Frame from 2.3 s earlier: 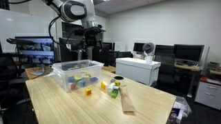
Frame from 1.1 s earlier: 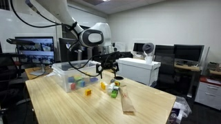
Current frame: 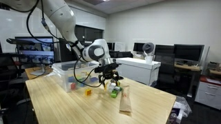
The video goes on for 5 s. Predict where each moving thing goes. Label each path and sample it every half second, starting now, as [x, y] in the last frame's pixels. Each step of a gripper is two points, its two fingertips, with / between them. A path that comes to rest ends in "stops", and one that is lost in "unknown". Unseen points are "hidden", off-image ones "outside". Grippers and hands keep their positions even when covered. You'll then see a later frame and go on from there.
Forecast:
yellow and white toy brick: [107, 85] [109, 86] [109, 83] [107, 70] [94, 57] [84, 70] [82, 74] stops
crumpled white plastic piece: [112, 87] [112, 87] [113, 84] [111, 71] [97, 58] [88, 74] [86, 79] stops
green toy brick: [114, 94] [114, 94] [114, 94] [114, 94] [114, 94] [114, 94] [114, 94] [114, 95] [113, 95] [112, 96] [110, 97]
grey and white toy brick: [117, 89] [118, 90] [118, 90] [118, 90] [118, 90] [118, 90] [118, 90] [118, 90] [117, 91] [116, 92] [114, 92]
gripper: [117, 86]/[105, 88] [116, 87]/[108, 89] [116, 85]/[109, 86] [114, 72]/[108, 73] [100, 54]/[94, 55] [92, 56]/[82, 57] [113, 60]/[102, 60] [131, 86]/[120, 86] [131, 94]/[119, 93] [129, 95]/[117, 94] [129, 94]/[116, 91]

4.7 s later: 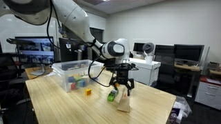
grey and white toy brick: [115, 92] [113, 92] [113, 92] [114, 92] [115, 93] [117, 93] [119, 94] [122, 94] [125, 95] [128, 96] [131, 98]
brown paper packet: [124, 99] [124, 99] [124, 99] [125, 99] [128, 101] [130, 101] [130, 101] [130, 101] [133, 102] [136, 103] [138, 104]
gripper: [128, 96]/[116, 94] [129, 90]/[116, 87] [125, 87]/[113, 85] [121, 93]/[108, 91] [126, 95]/[113, 95] [126, 91]/[113, 92] [129, 90]/[117, 93] [133, 92]/[119, 95] [134, 93]/[120, 95] [138, 96]/[125, 97] [138, 103]/[129, 101]

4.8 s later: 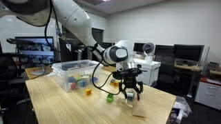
green toy brick: [110, 98] [110, 98] [110, 98] [110, 98] [110, 98] [110, 98] [110, 98] [110, 98] [110, 98] [110, 98] [108, 88]
grey and white toy brick: [130, 96] [133, 100] [127, 81] [114, 64] [96, 57] [86, 65] hidden hidden hidden hidden hidden
brown paper packet: [138, 103] [138, 106] [132, 85] [119, 67] [101, 60] [88, 66] [83, 71] [82, 74] stops
gripper: [139, 99]/[127, 99] [138, 104]/[132, 103] [137, 93]/[131, 93] [121, 65]/[116, 66] [98, 58]/[94, 59] [88, 63]/[81, 63] [96, 56]/[85, 57] [112, 60]/[101, 61] [116, 87]/[103, 85] [117, 97]/[106, 95] [116, 99]/[111, 98]

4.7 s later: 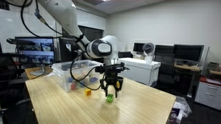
green toy brick: [110, 98] [107, 83] [104, 67] [92, 68] [82, 74] [82, 73] [82, 73] hidden hidden hidden [84, 73]
yellow toy brick: [88, 92] [88, 92] [88, 92] [88, 92] [88, 92] [88, 92] [88, 92] [88, 92] [88, 92] [93, 86] [97, 81]
gripper: [116, 97]/[107, 96] [116, 99]/[111, 98] [112, 72]/[107, 72] [92, 56]/[88, 56] [87, 63]/[78, 64] [98, 64]/[86, 64] [99, 79]/[86, 78] [96, 90]/[82, 90] [94, 95]/[83, 95] [94, 93]/[88, 93] [103, 73]/[98, 73]

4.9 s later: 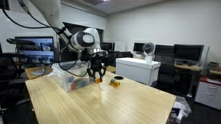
green toy brick: [83, 73] [85, 74] [88, 74] [90, 74] stops
yellow toy brick: [98, 81] [95, 80] [93, 80] [91, 80] stops
yellow and grey brick assembly: [115, 83] [115, 83] [115, 83] [115, 83] [115, 83] [115, 83] [115, 83] [115, 83] [115, 81] [112, 64] [102, 56]
gripper: [101, 82]/[96, 82] [98, 56]/[94, 57] [95, 61]/[87, 61] [115, 55]/[105, 54] [122, 73]/[112, 71] [121, 81]/[112, 78] [119, 80]/[110, 78] [120, 85]/[111, 82] [120, 85]/[113, 84] [122, 68]/[115, 68] [106, 54]/[99, 55]

